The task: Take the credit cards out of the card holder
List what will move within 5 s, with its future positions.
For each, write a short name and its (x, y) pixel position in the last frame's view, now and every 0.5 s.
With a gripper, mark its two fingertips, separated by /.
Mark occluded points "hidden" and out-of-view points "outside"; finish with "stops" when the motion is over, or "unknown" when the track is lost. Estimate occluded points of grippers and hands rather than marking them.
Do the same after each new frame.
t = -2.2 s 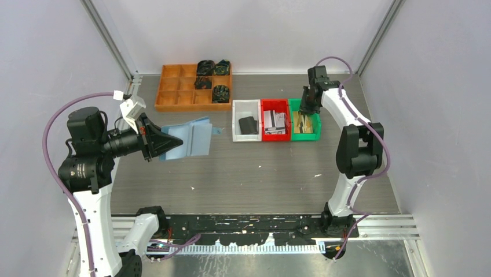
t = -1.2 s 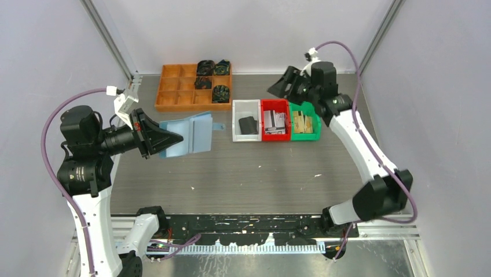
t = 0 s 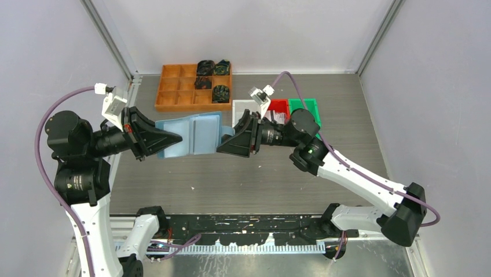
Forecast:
blue card holder: (189, 135) (189, 135) (188, 135) (188, 134) (189, 135) (192, 138) (196, 142) (195, 143) (193, 142) (191, 138) (188, 133)
black credit card: hidden hidden hidden (193, 135) (194, 136) (198, 139) (200, 143) (199, 144) (199, 143) (198, 139) (196, 134)
robot's left gripper: (181, 133)/(182, 134) (181, 134)/(181, 135) (181, 134)/(181, 135) (181, 133)/(181, 134) (179, 128)/(182, 135) (171, 114)/(179, 125) (165, 103)/(175, 118) (170, 117)/(180, 135) (170, 127)/(183, 145) (180, 136)/(181, 137) (178, 132)/(179, 133)
robot's right gripper: (216, 148)/(216, 142) (218, 147)/(218, 144) (212, 142)/(213, 140) (203, 142)/(204, 139) (202, 144)/(203, 143) (212, 145)/(212, 144) (213, 151)/(214, 150) (213, 153)/(213, 152) (212, 150)/(213, 149) (209, 151)/(211, 146) (206, 153)/(208, 143)

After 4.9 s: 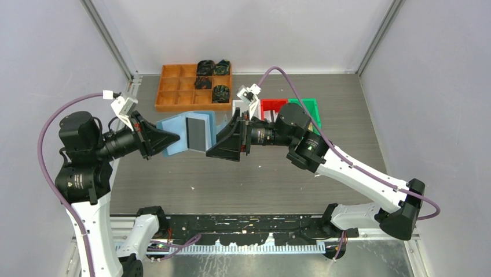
blue card holder: (188, 133) (187, 130) (188, 126) (192, 127) (205, 145) (201, 168) (194, 177) (193, 176) (195, 167) (199, 157) (205, 161)
black credit card: (196, 134) (196, 130) (196, 125) (203, 125) (214, 141) (207, 161) (198, 169) (196, 169) (197, 158) (199, 147) (202, 152)
robot's left gripper: (178, 133)/(179, 134) (179, 129)/(179, 130) (179, 128)/(179, 129) (176, 126)/(182, 133) (170, 126)/(182, 142) (182, 138)/(188, 152) (188, 154)/(192, 168) (193, 163)/(194, 165) (195, 148)/(195, 148) (194, 138)/(194, 138) (193, 137)/(195, 142)
robot's right gripper: (206, 153)/(208, 143) (204, 150)/(206, 142) (205, 139)/(207, 137) (206, 135)/(206, 135) (223, 149)/(224, 148) (218, 172)/(218, 170) (209, 174)/(209, 172) (206, 176)/(206, 174) (199, 152)/(200, 149) (203, 142)/(200, 141) (204, 146)/(204, 145)

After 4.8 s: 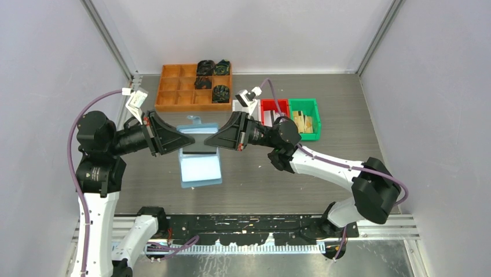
blue card holder: (199, 155) (212, 170) (214, 178) (215, 172) (214, 168) (210, 155) (207, 140) (205, 130) (205, 126) stops
black credit card: (199, 145) (206, 162) (207, 171) (208, 166) (206, 162) (203, 149) (200, 135) (199, 126) (198, 123) stops
robot's left gripper: (194, 136)/(194, 137) (193, 146)/(195, 152) (195, 154)/(196, 159) (195, 163)/(195, 170) (196, 162)/(197, 163) (196, 148)/(197, 149) (191, 131)/(191, 131) (192, 126)/(192, 126) (192, 124)/(193, 124) (190, 122)/(191, 122) (193, 126)/(193, 127)
robot's right gripper: (204, 142)/(204, 141) (212, 160)/(213, 159) (209, 166)/(209, 165) (208, 162)/(209, 160) (205, 162)/(205, 161) (205, 140)/(209, 135) (214, 123)/(217, 124) (206, 130)/(208, 132) (204, 130)/(206, 133) (201, 126)/(201, 129) (200, 127)/(201, 129)

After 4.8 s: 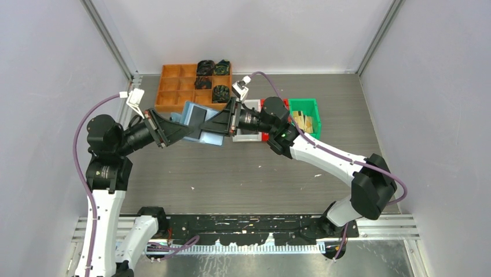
black credit card: (196, 122) (198, 122) (196, 119) (199, 123) (201, 125) (202, 127) (202, 126) (202, 124) (211, 121) (229, 117) (247, 114)
robot's left gripper: (193, 127)/(194, 127) (193, 126)/(193, 126) (191, 124)/(192, 124) (194, 127)/(194, 127) (195, 128)/(195, 128) (195, 128)/(196, 128) (195, 128)/(196, 128) (195, 127)/(195, 127) (194, 126)/(195, 126) (194, 125)/(194, 125) (186, 119)/(187, 120)
robot's right gripper: (200, 127)/(201, 129) (202, 127)/(202, 129) (202, 125)/(202, 125) (207, 128)/(207, 128) (208, 129)/(208, 129) (210, 130)/(210, 130) (211, 132)/(211, 132) (208, 127)/(207, 128) (210, 126)/(210, 126) (218, 128)/(218, 129) (255, 120)/(255, 120)

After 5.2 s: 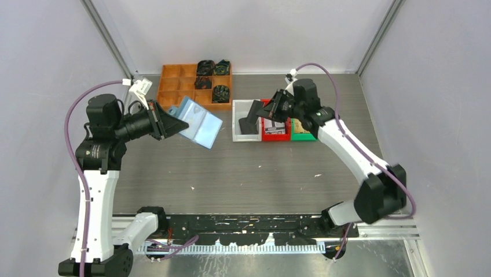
blue card holder: (198, 122) (200, 129) (203, 131) (206, 137) (205, 145) (205, 147) (205, 146) (206, 147) (204, 147) (203, 148) (201, 149)
black credit card: (255, 112) (252, 122) (248, 124) (248, 125) (248, 125) hidden hidden hidden hidden hidden hidden
robot's left gripper: (186, 123)/(187, 123) (187, 129)/(188, 130) (189, 132)/(190, 132) (190, 137)/(191, 138) (190, 144)/(190, 146) (190, 145)/(191, 147) (191, 144)/(191, 145) (191, 143)/(191, 145) (192, 136)/(193, 137) stops
robot's right gripper: (258, 114)/(258, 114) (252, 124)/(252, 124) (247, 123)/(248, 123) (242, 114)/(253, 115) (236, 108)/(245, 108) (212, 143)/(215, 139) (203, 143)/(205, 142) (201, 138)/(202, 139) (206, 142)/(207, 142) (206, 145)/(208, 144) (216, 139)/(218, 136)

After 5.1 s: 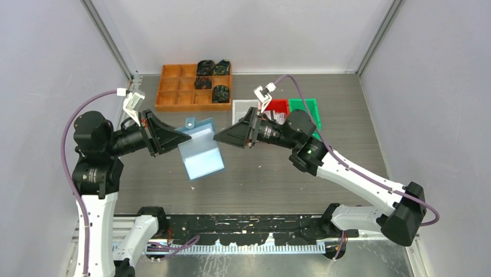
blue card holder: (200, 149) (197, 146) (197, 144) (203, 147) (204, 148) (205, 150) (206, 150) (199, 134) (199, 132) (201, 131) (200, 127)
robot's left gripper: (190, 136)/(191, 137) (184, 137)/(185, 139) (188, 130)/(189, 130) (190, 129)/(191, 131) (193, 137)/(194, 139) (194, 142)/(195, 144) (194, 139)/(194, 139) (187, 128)/(188, 128) (188, 123)/(189, 123) (191, 123)/(192, 123) (191, 120)/(192, 120)
robot's right gripper: (214, 136)/(217, 134) (203, 138)/(211, 136) (201, 140)/(205, 138) (200, 140)/(200, 140) (201, 149)/(202, 148) (200, 151)/(200, 150) (208, 140)/(214, 138) (227, 116)/(231, 118) (202, 131)/(206, 136) (201, 130)/(204, 135) (204, 127)/(206, 132)

